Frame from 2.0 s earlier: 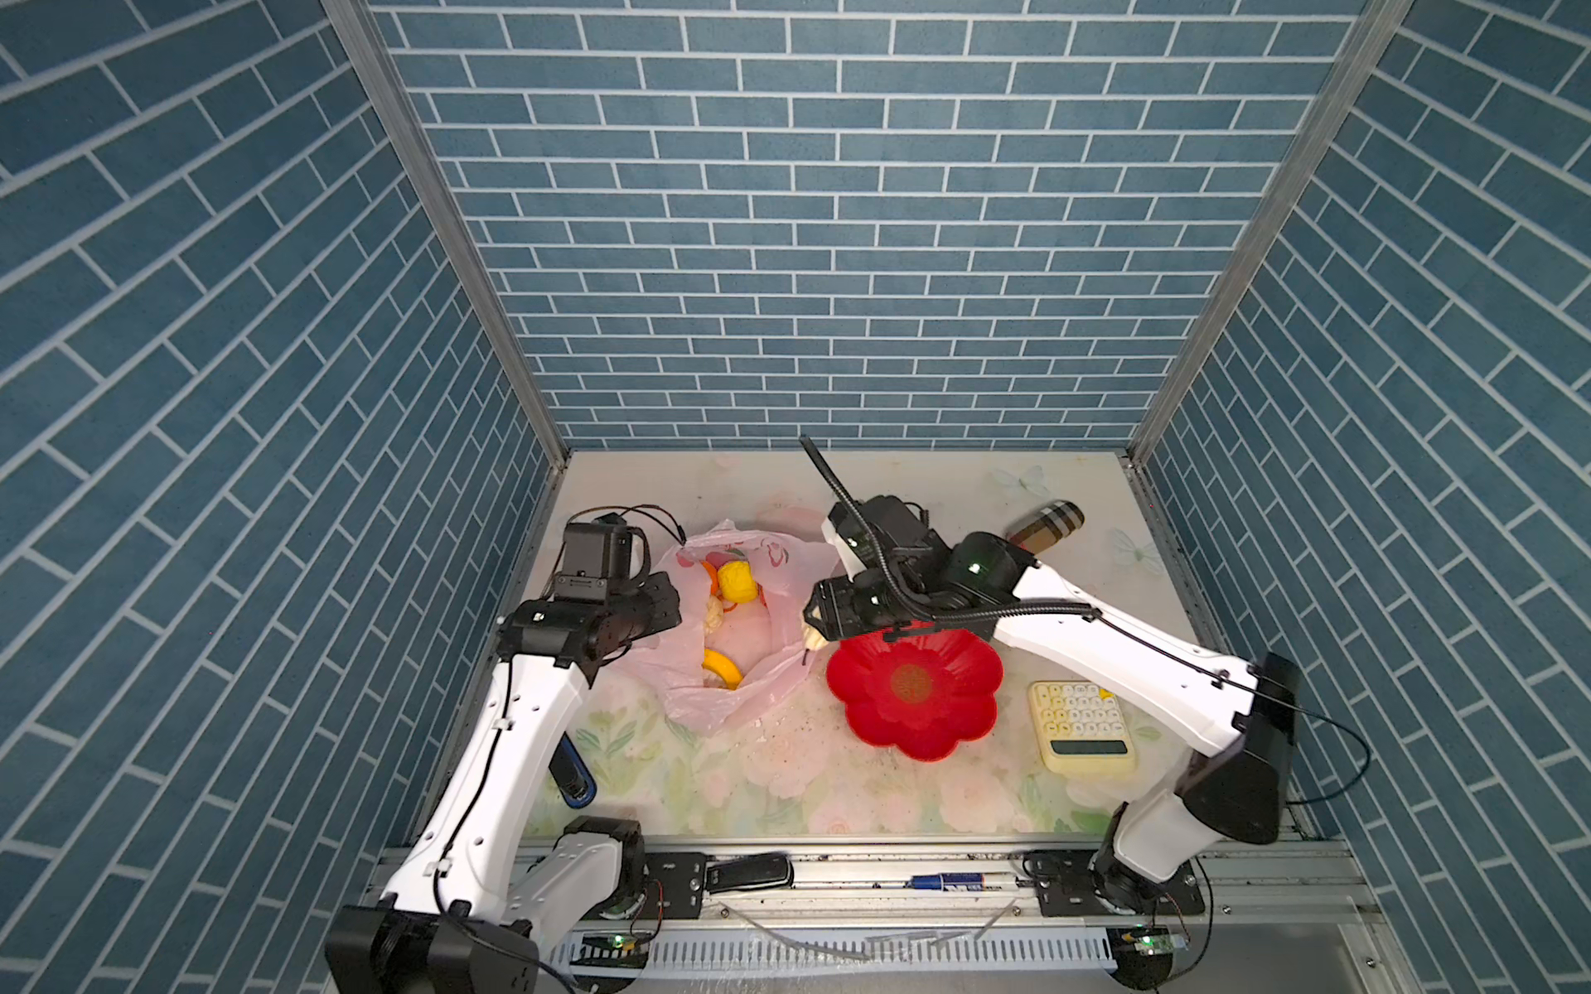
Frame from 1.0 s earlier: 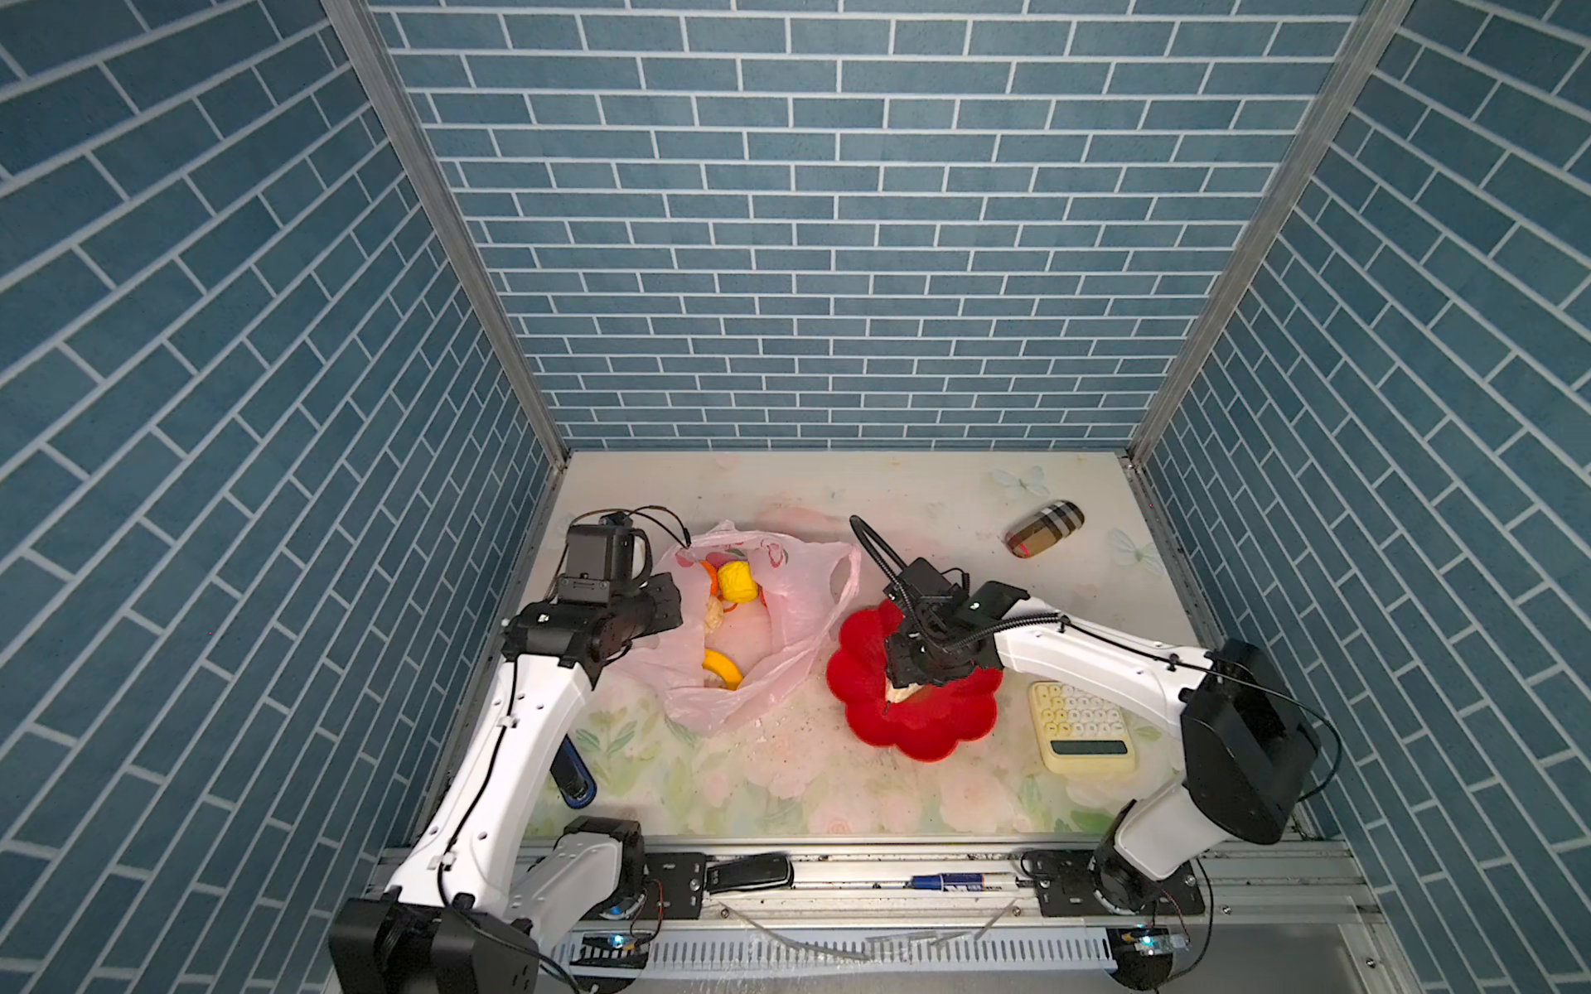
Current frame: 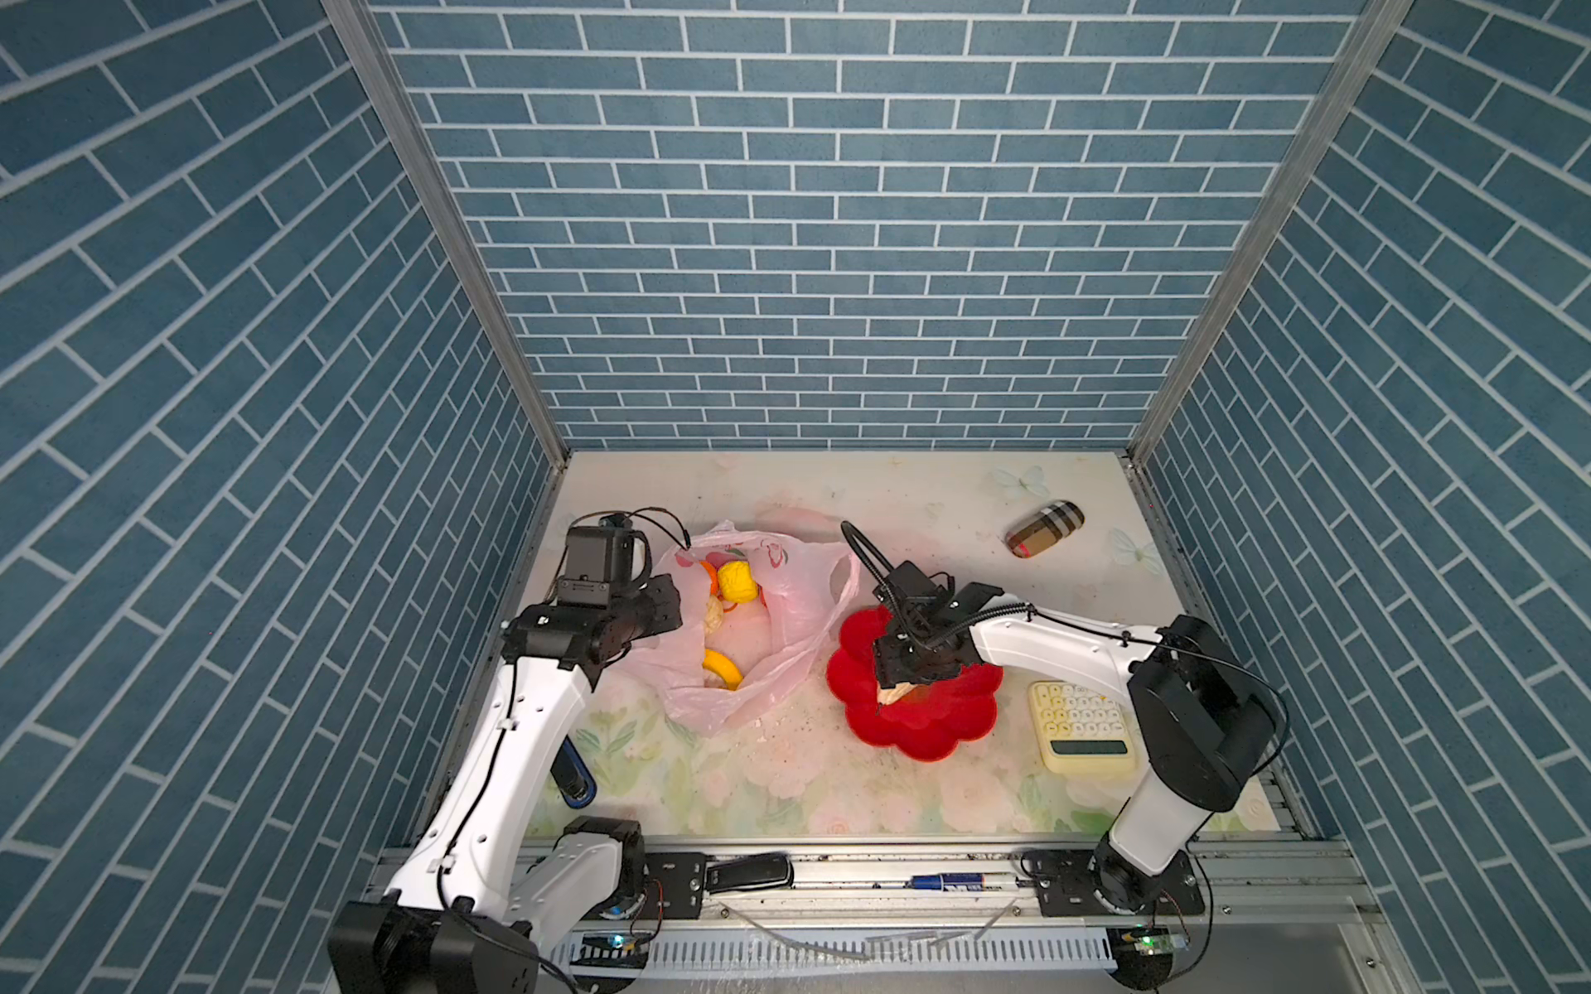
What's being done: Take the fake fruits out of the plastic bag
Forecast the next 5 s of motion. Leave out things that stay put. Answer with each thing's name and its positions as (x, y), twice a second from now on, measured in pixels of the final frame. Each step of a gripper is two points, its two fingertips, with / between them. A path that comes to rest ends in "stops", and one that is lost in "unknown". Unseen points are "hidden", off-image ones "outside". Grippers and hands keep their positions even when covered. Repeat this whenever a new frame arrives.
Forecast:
left gripper: (674, 599)/(674, 609) (674, 599)/(674, 609) (686, 600)/(685, 614) (699, 601)/(696, 619) (711, 612)/(704, 628) (723, 629)/(708, 639) (717, 636)/(704, 646) (710, 642)/(699, 652) stops
right gripper: (878, 661)/(890, 691) (892, 649)/(905, 681) (859, 616)/(875, 648) (826, 584)/(845, 615) (812, 572)/(833, 602) (810, 574)/(833, 604) (775, 588)/(794, 618) (740, 602)/(756, 631) (711, 606)/(723, 633) (702, 602)/(712, 630) (699, 603)/(710, 630)

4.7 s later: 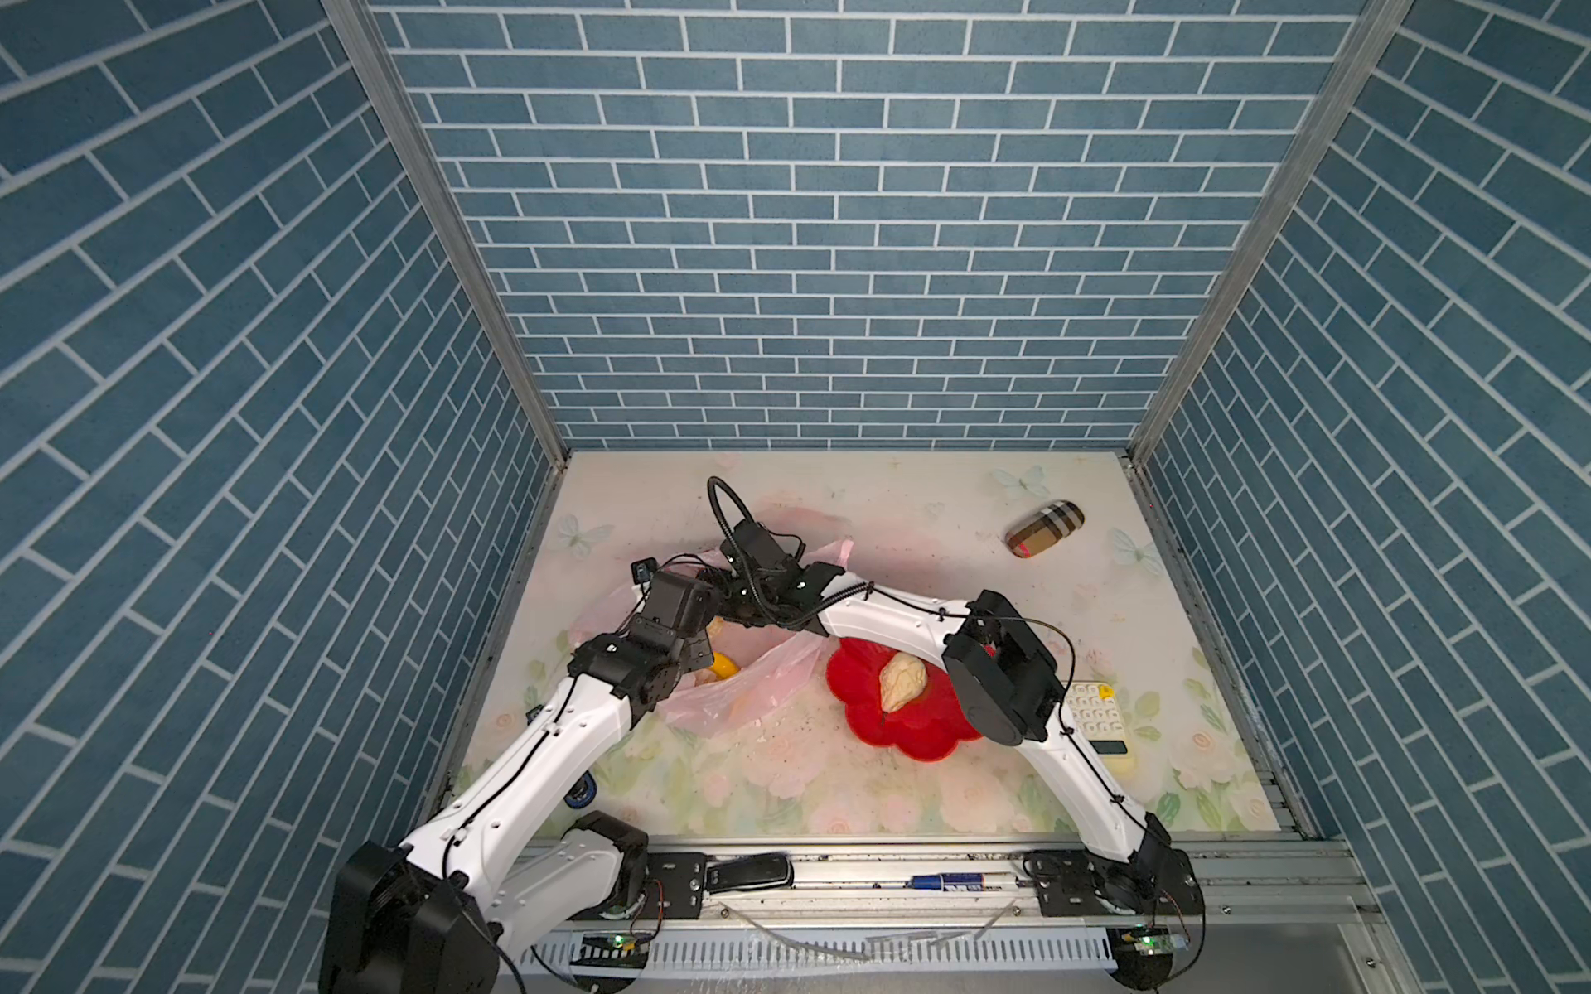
pink plastic bag: (743, 631) (741, 631) (739, 634) (737, 647) (740, 659) (745, 663) (746, 658) (748, 650) stops
round beige fruit: hidden hidden hidden (707, 651) (715, 663) (725, 659) (730, 628) (759, 621) (835, 587) (930, 619) (956, 663)
small yellow banana: (718, 666) (720, 666) (721, 670) (722, 685) stops
right gripper: (701, 601)/(711, 629) (697, 603)/(709, 631) (697, 611)/(713, 635) (700, 628)/(720, 648) (705, 640)/(729, 656) (713, 636)/(738, 651) (720, 604)/(743, 621) (745, 594)/(769, 612) (822, 558)/(847, 581) (918, 589)/(941, 614) (941, 637)/(963, 660)

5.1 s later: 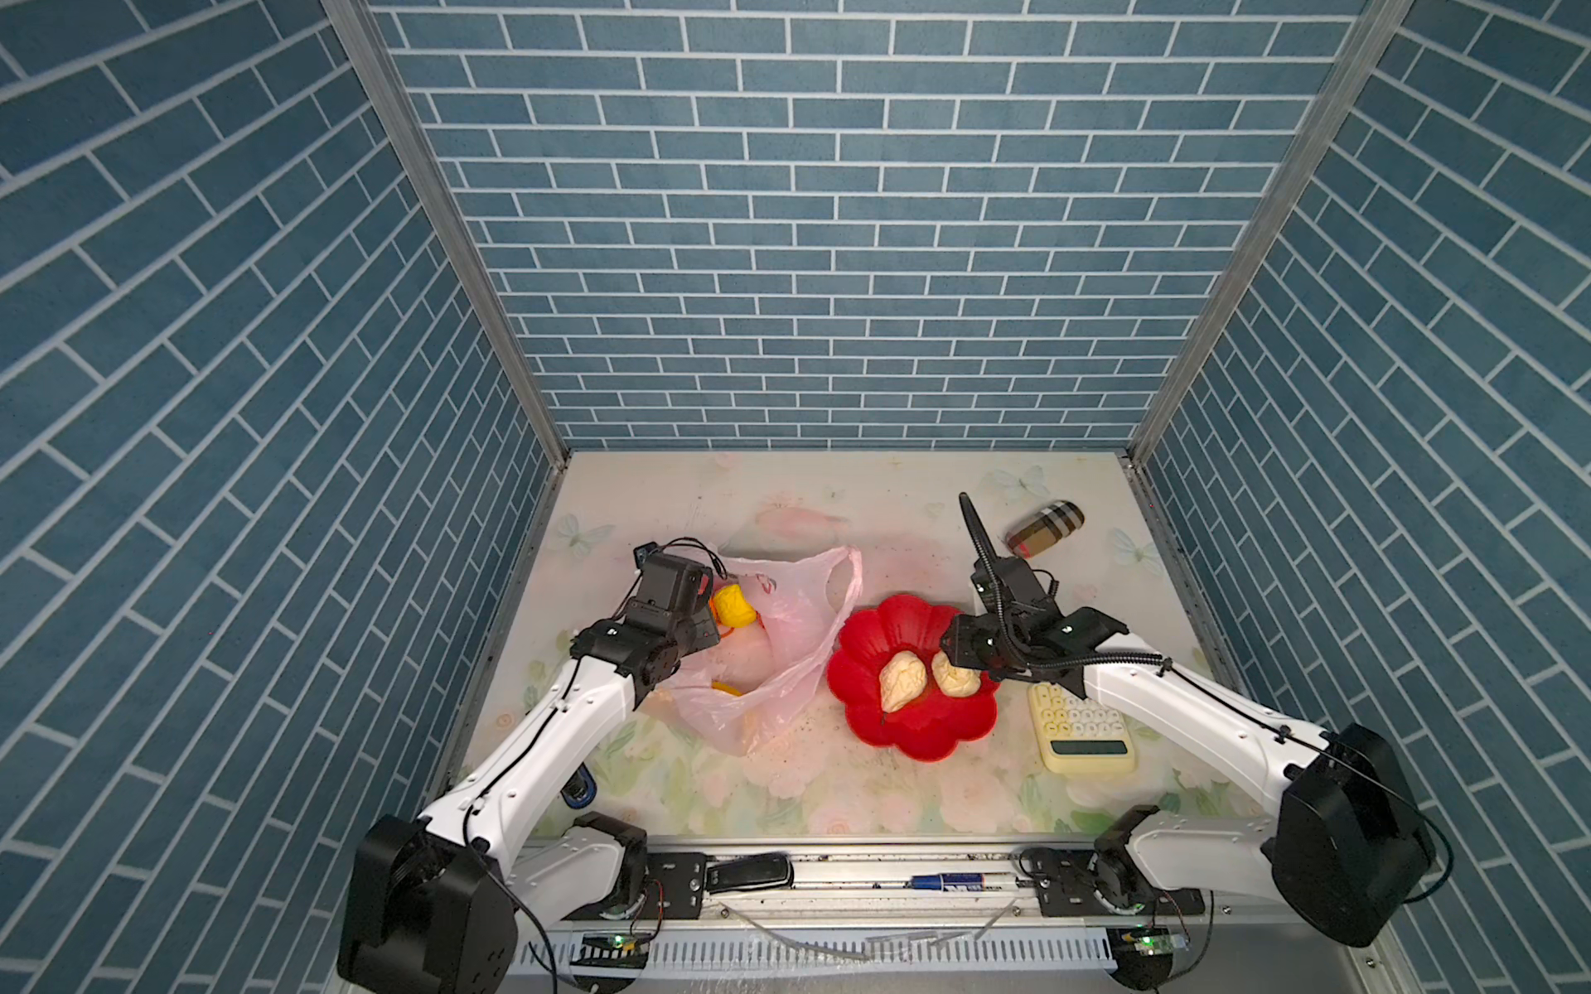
left gripper: (713, 629)/(706, 639) (713, 629)/(706, 639) (713, 629)/(706, 639) (711, 629)/(704, 639) (710, 643)/(702, 653) (709, 658)/(701, 668) stops
right gripper: (942, 646)/(964, 668) (935, 656)/(957, 676) (933, 660)/(955, 680) (932, 644)/(947, 676) (867, 629)/(886, 660) (802, 615)/(825, 645) (740, 624)/(761, 652) (718, 617)/(735, 646) (721, 602)/(734, 634) (723, 592)/(735, 626) (721, 584)/(733, 619)

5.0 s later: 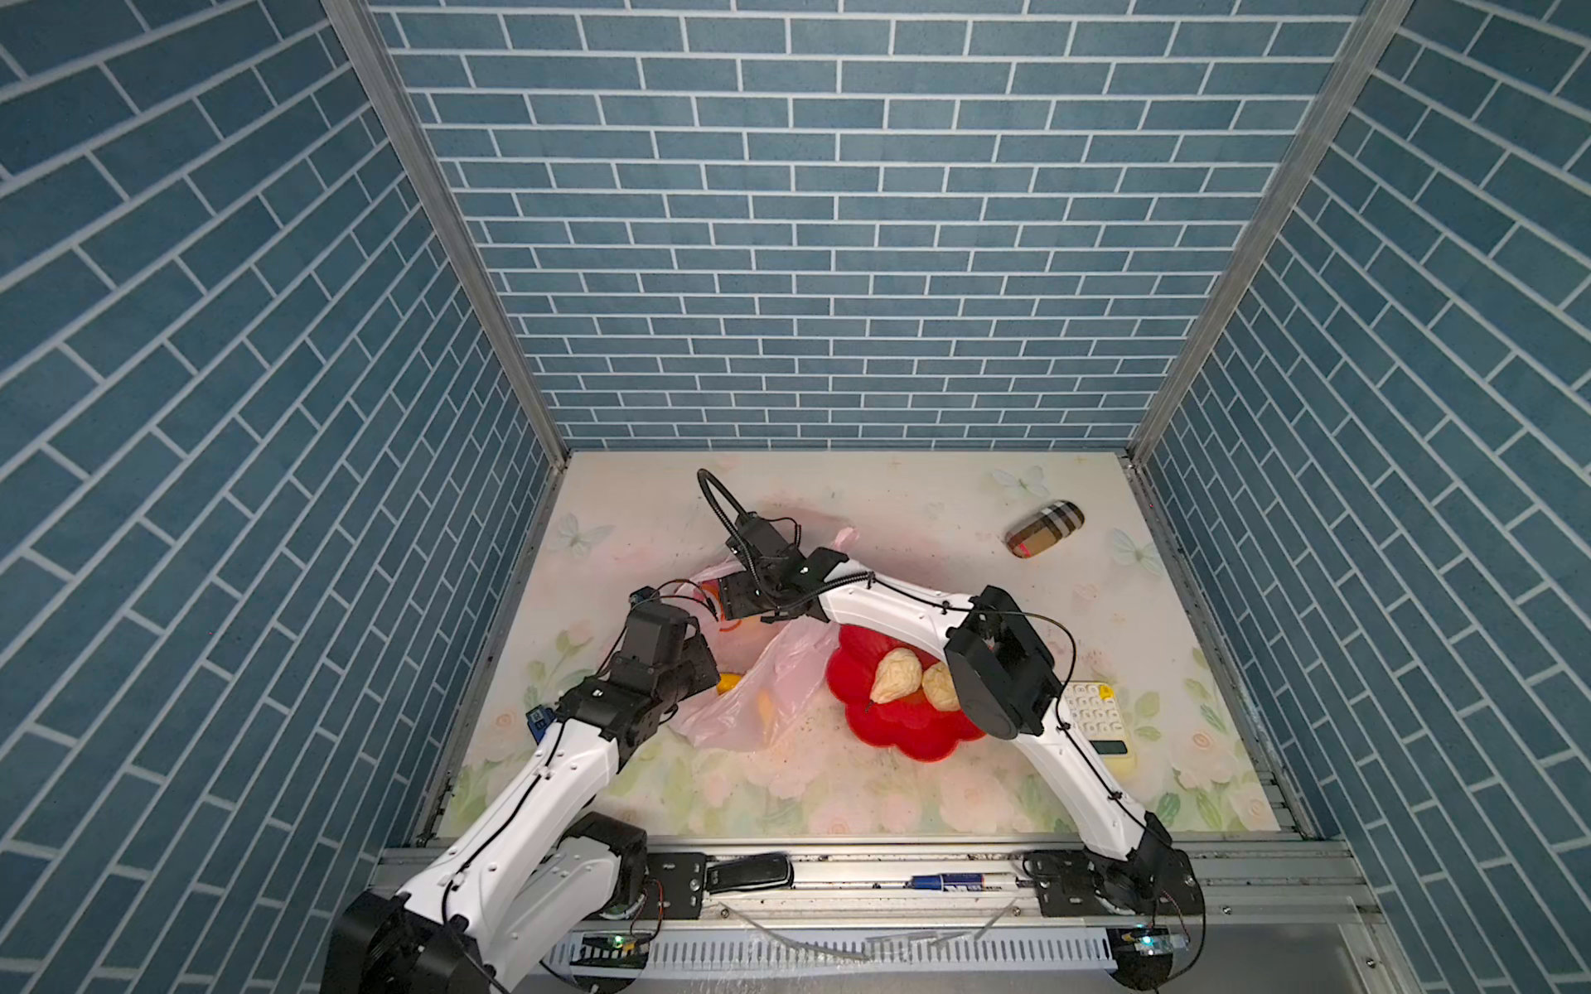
plump yellow fruit: (738, 596) (741, 596) (743, 598) (743, 604) (741, 609) (764, 593) (852, 588) (927, 601) (933, 616) (930, 633) (928, 640)
right gripper: (721, 584)/(733, 619) (723, 581)/(736, 614) (727, 585)/(740, 618) (728, 591)/(743, 624) (726, 599)/(746, 629) (751, 586)/(778, 618) (838, 584)/(867, 618) (911, 595)/(932, 629) (914, 607)/(929, 637) (910, 621)/(925, 649) (910, 628)/(925, 655)

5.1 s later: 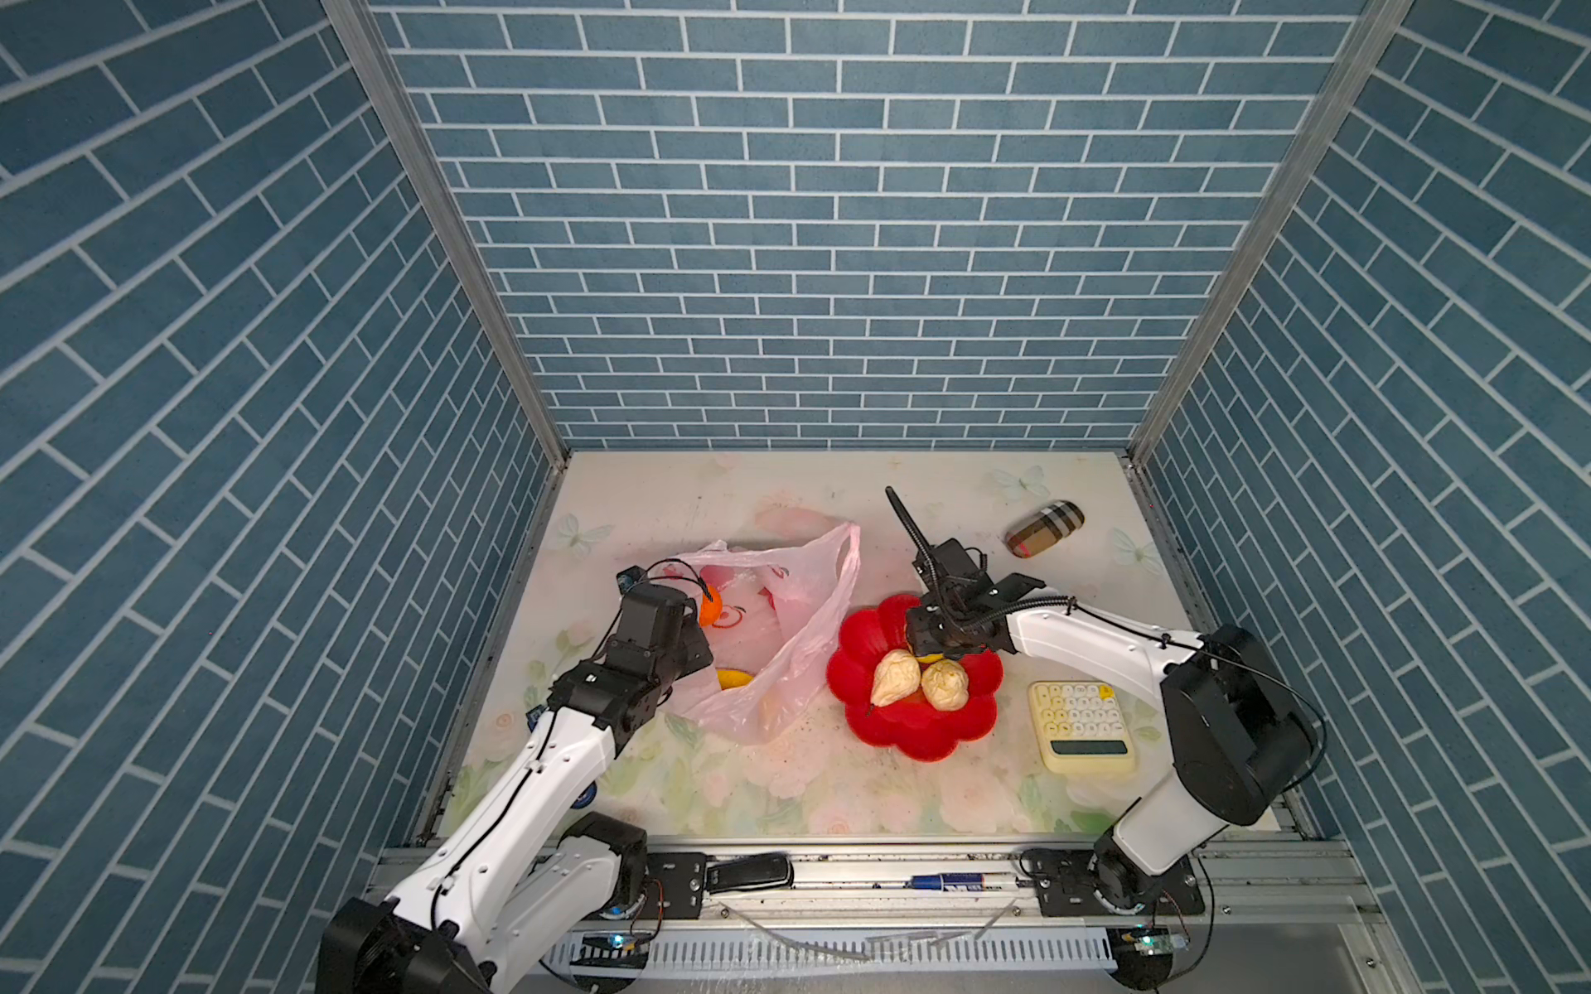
left gripper: (708, 651)/(701, 661) (708, 651)/(701, 661) (708, 651)/(701, 661) (706, 663)/(699, 673) (701, 682)/(694, 692) (701, 673)/(694, 683) stops
right gripper: (910, 629)/(925, 656) (906, 622)/(921, 657) (910, 616)/(925, 651) (869, 609)/(886, 645) (742, 620)/(764, 653) (707, 629)/(727, 660) (701, 617)/(715, 647) (695, 602)/(703, 634) stops

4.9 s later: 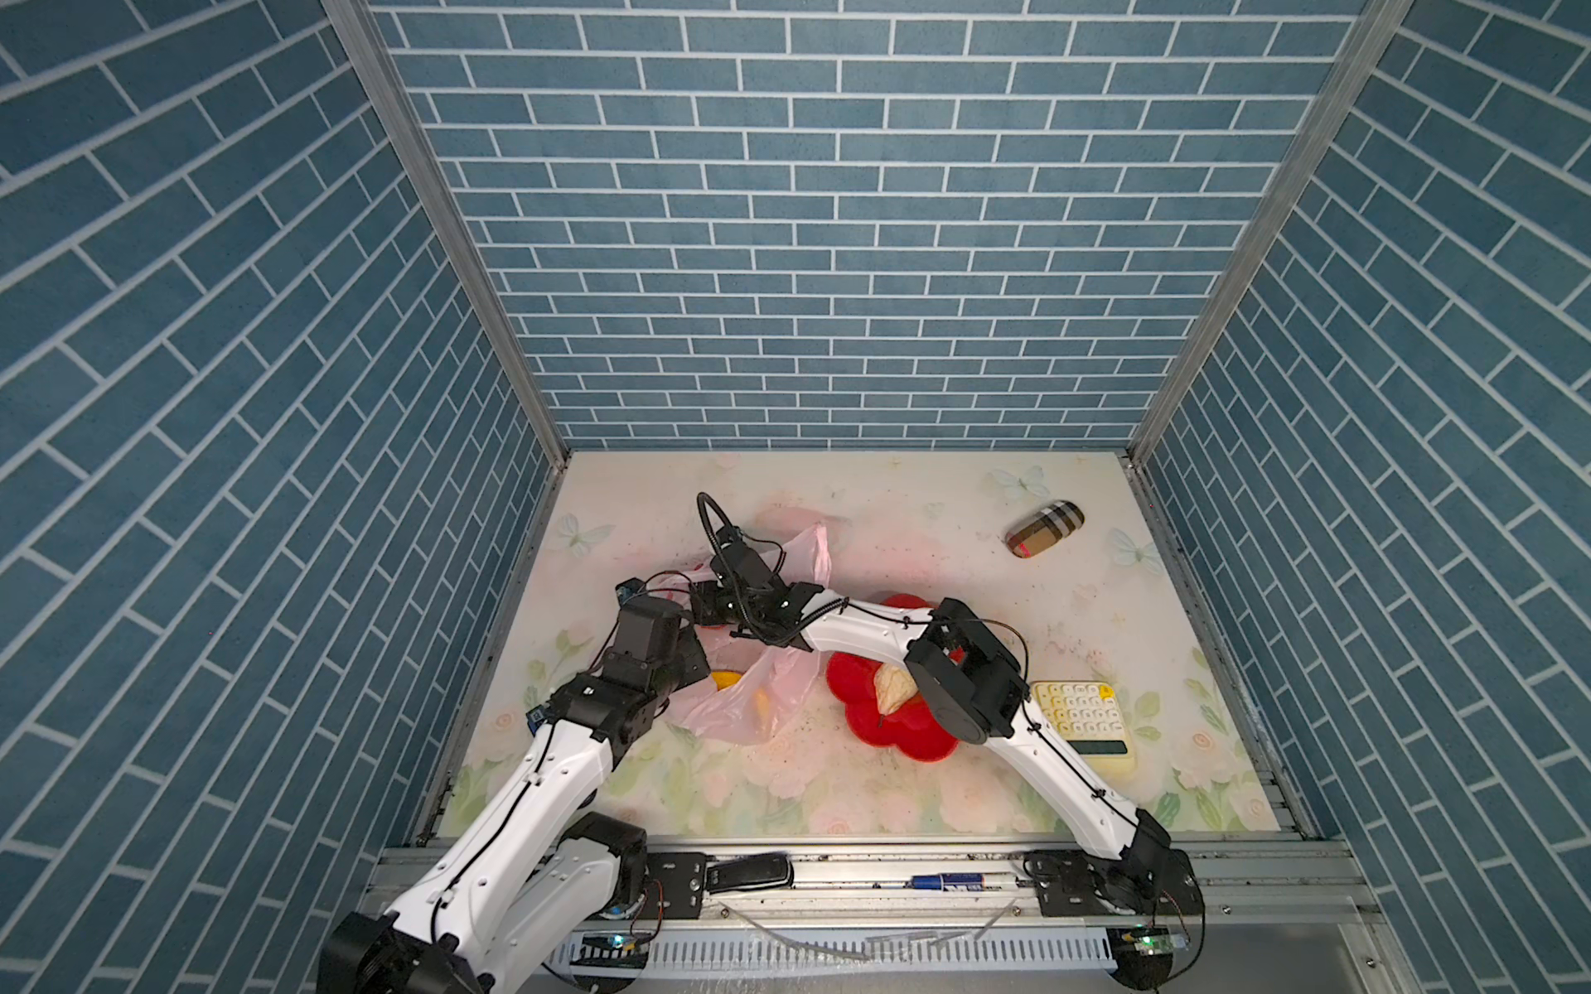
orange fruit: (704, 604) (716, 621) (721, 621) (777, 619) (881, 634) (934, 634) (960, 636) (955, 642) stops
right gripper: (691, 594)/(701, 624) (706, 611)/(721, 641) (713, 609)/(733, 639) (771, 607)/(798, 639) (878, 618)/(904, 650) (928, 615)/(947, 646) (951, 616)/(966, 645) (945, 620)/(958, 649) (947, 616)/(960, 649) (910, 584)/(924, 619) (799, 556)/(814, 587)

